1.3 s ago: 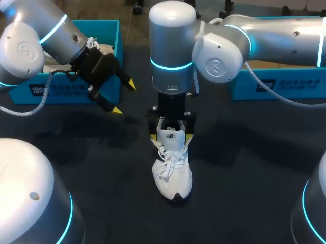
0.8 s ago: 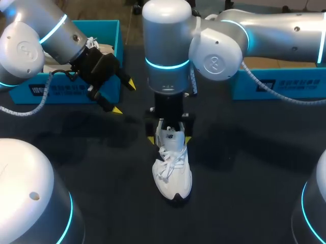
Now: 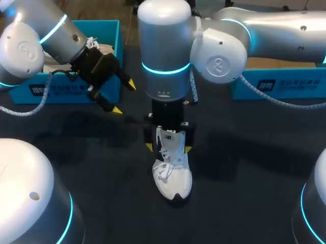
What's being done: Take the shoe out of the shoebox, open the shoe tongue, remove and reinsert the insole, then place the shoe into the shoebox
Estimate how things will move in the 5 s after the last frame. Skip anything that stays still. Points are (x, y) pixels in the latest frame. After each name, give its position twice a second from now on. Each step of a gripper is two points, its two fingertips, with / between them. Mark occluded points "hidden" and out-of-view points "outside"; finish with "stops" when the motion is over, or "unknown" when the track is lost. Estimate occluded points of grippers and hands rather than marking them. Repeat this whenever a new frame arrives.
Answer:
robot's right gripper: (154, 150)/(184, 152) (162, 150)/(176, 151) (165, 145)/(176, 145) (172, 144)/(179, 144) (171, 136)/(178, 135) (175, 132)/(182, 131) (169, 117)/(183, 109) (166, 117)/(184, 96) (167, 117)/(183, 94) (168, 116)/(174, 91) (172, 120)/(170, 96)

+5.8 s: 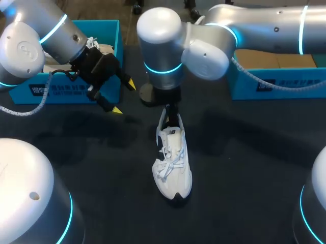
white sneaker with black accents: (173, 156) (179, 154) (188, 134) (204, 109) (206, 103) (226, 92) (269, 73) (292, 64) (302, 60) (317, 54) (314, 49)
robot's right gripper: (174, 122)/(171, 107) (173, 117)/(173, 114) (179, 99)/(179, 96) (192, 73)/(191, 70) (197, 61)/(197, 58) (214, 53)/(214, 50) (256, 40)/(255, 37) (273, 35)/(272, 32) (289, 29)/(289, 26) (322, 23)/(322, 20) outside

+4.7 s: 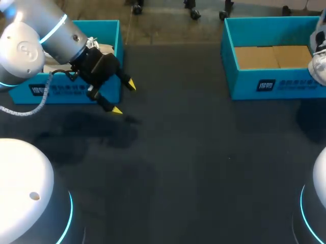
white sneaker with black accents: (321, 53) (310, 46) (300, 35) (291, 27) (290, 33) (289, 41) (287, 49) (286, 57) (285, 65) (285, 69) (286, 70)
robot's right gripper: outside outside outside outside outside outside outside (325, 56)/outside (325, 65)/outside (325, 72)/outside (322, 73)/outside

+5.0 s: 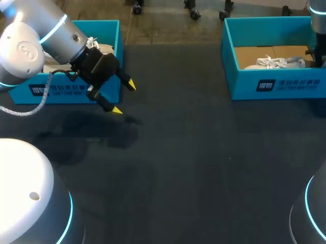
robot's left gripper: (132, 92)/(121, 112) (132, 92)/(121, 112) (132, 92)/(121, 112) (132, 88)/(119, 109) (117, 69)/(100, 89) (101, 58)/(78, 73) (92, 55)/(67, 62) (88, 52)/(62, 56) (70, 44)/(44, 46) (56, 43)/(31, 44) (56, 46)/(32, 46)
robot's right gripper: (322, 73)/outside (319, 67)/outside (314, 55)/outside (305, 53)/outside (295, 53)/(321, 54) (286, 52)/(313, 53) stops

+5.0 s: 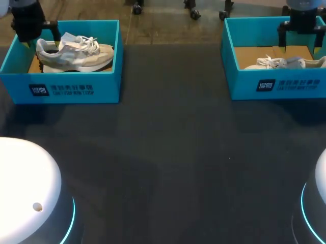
beige and white sneaker: (74, 55) (74, 55) (74, 55) (74, 55) (74, 52) (70, 46) (64, 40) (52, 23) (45, 13) (48, 12) (59, 19)
robot's left gripper: (56, 46)/(32, 46) (45, 38)/(24, 39) (43, 39)/(31, 40) (43, 46)/(32, 47) (44, 51)/(34, 52) (39, 48)/(37, 48) (28, 38)/(26, 38) (16, 19)/(13, 19) outside (8, 8)/(5, 7) (15, 13)/(12, 12)

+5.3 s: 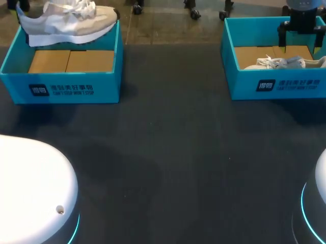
beige and white sneaker: (67, 24) (82, 33) (106, 49) (134, 68) (153, 86) (168, 109) (178, 131) (184, 149) (184, 155) stops
robot's left gripper: (22, 18)/(19, 18) (36, 27)/(33, 27) (60, 41)/(57, 40) (85, 61)/(82, 60) (103, 84)/(100, 83) (117, 109)/(114, 109) (129, 130)/(127, 130) (136, 147)/(133, 147) (140, 153)/(134, 153) (153, 148)/(126, 149) (145, 130)/(115, 137)

